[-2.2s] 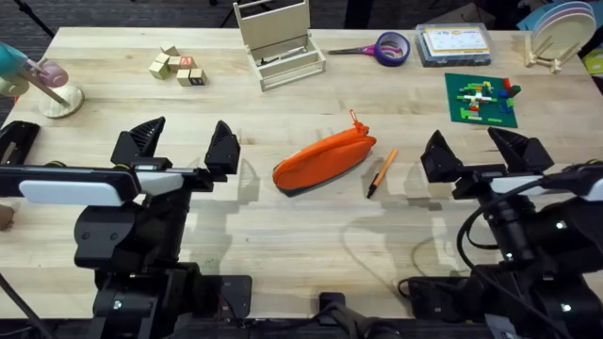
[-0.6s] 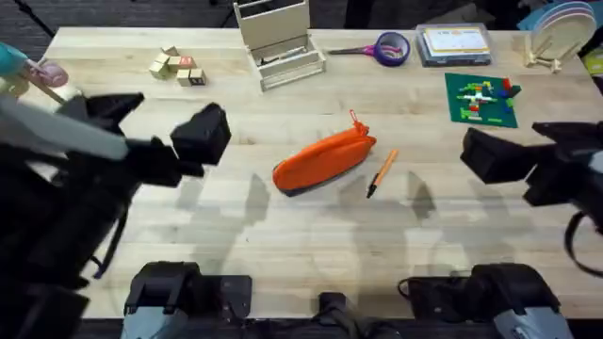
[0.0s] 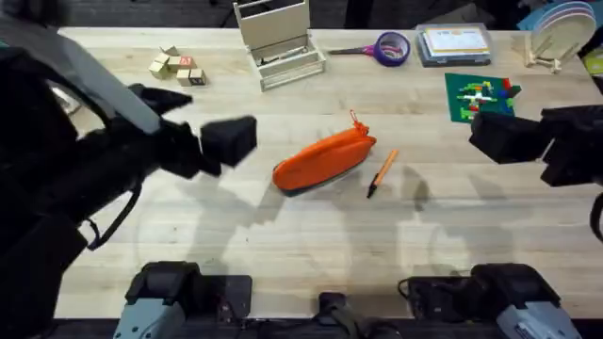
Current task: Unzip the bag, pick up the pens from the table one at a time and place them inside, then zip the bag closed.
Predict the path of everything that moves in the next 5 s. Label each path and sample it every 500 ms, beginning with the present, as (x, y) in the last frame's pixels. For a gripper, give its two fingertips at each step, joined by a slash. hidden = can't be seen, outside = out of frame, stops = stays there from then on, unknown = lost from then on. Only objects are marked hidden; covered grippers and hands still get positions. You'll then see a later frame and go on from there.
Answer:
robot's left gripper: (192, 96)/(246, 111) (231, 132)/(267, 179) (234, 133)/(266, 184) (238, 135)/(267, 182) (259, 136)/(281, 175) (287, 148)/(300, 183) (294, 163)/(296, 167) stops
robot's right gripper: (481, 111)/(546, 107) (481, 111)/(546, 107) (481, 111)/(547, 107) (481, 111)/(547, 107) (481, 111)/(547, 107) (481, 111)/(547, 107) (481, 111)/(547, 107) (450, 98)/(503, 91) (406, 97)/(441, 91) (395, 104)/(426, 100) (362, 110)/(391, 100)

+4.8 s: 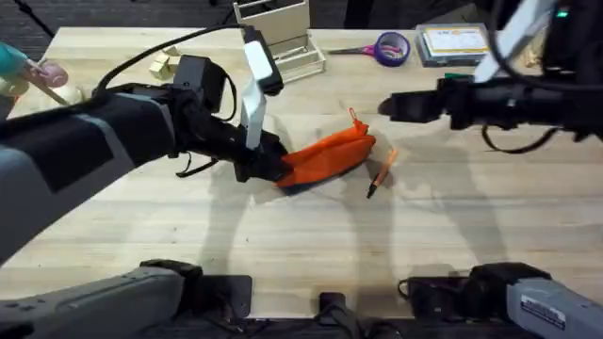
robot's right gripper: (380, 105)/(410, 101) (352, 108)/(380, 97) (346, 121)/(372, 113) (341, 125)/(359, 118) (350, 122)/(350, 121) (352, 111)/(352, 111) (347, 112)/(347, 112) (317, 132)/(317, 132) (295, 144)/(295, 144) (277, 146)/(277, 146) (268, 148)/(283, 138)

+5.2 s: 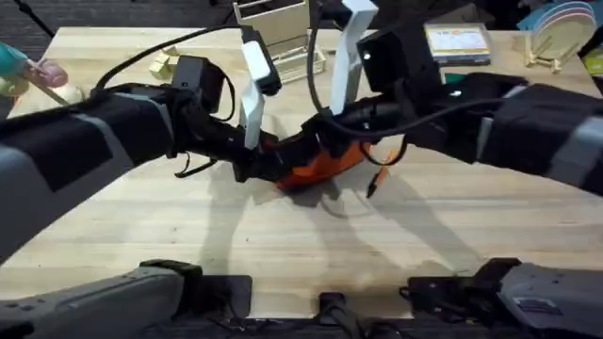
robot's left gripper: (294, 165)/(294, 165) (295, 165)/(295, 165) (288, 149)/(301, 183) (282, 150)/(297, 183) (274, 133)/(289, 169) (269, 115)/(284, 169) (269, 118)/(283, 173) stops
robot's right gripper: (270, 150)/(299, 130) (302, 153)/(330, 124) (316, 150)/(345, 116) (339, 142)/(363, 91) (349, 140)/(353, 78) (351, 140)/(352, 78) (352, 109)/(352, 108) (338, 133)/(338, 133) (329, 143)/(329, 143) (324, 152)/(324, 151) (330, 173)/(319, 132)

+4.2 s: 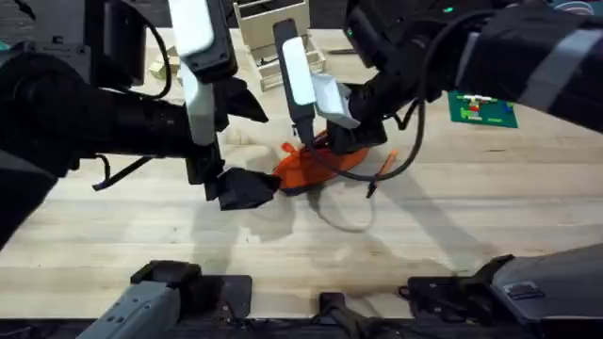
robot's right gripper: (327, 144)/(327, 144) (325, 155)/(323, 149) (330, 173)/(319, 132) (333, 173)/(323, 131) (349, 155)/(355, 105) (358, 135)/(400, 107) (359, 125)/(410, 116) (398, 111)/(452, 126) (400, 121)/(447, 141) (389, 131)/(427, 156) (384, 135)/(417, 162)

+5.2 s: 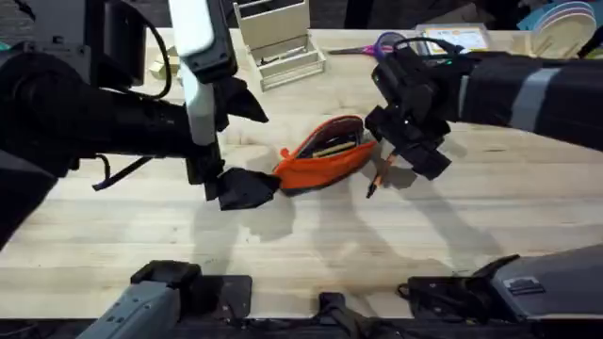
orange pen with black cap: (383, 173) (381, 171) (379, 169) (385, 155) (393, 131) (382, 126) (357, 136) (328, 150) stops
robot's right gripper: (384, 138)/(415, 165) (388, 145)/(410, 163) (401, 154)/(401, 155) (410, 135)/(410, 135) (429, 109)/(429, 109) (422, 109)/(422, 109) (385, 116)/(385, 116) (354, 135)/(354, 135) (339, 129)/(351, 146) (331, 120)/(358, 155) (330, 109)/(365, 140)

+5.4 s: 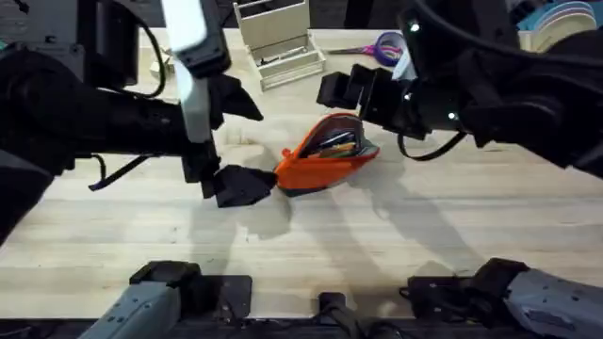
robot's left gripper: (264, 118)/(279, 171) (237, 122)/(255, 169) (245, 129)/(251, 172) (240, 132)/(244, 173) stops
robot's right gripper: (332, 100)/(376, 116) (329, 97)/(378, 93) (314, 106)/(359, 87) (290, 127)/(330, 94) (273, 159)/(306, 123) (273, 170)/(305, 131) (264, 170)/(293, 131) (265, 174)/(292, 139) (276, 163)/(288, 149) (280, 158)/(280, 158) (279, 149)/(279, 149)

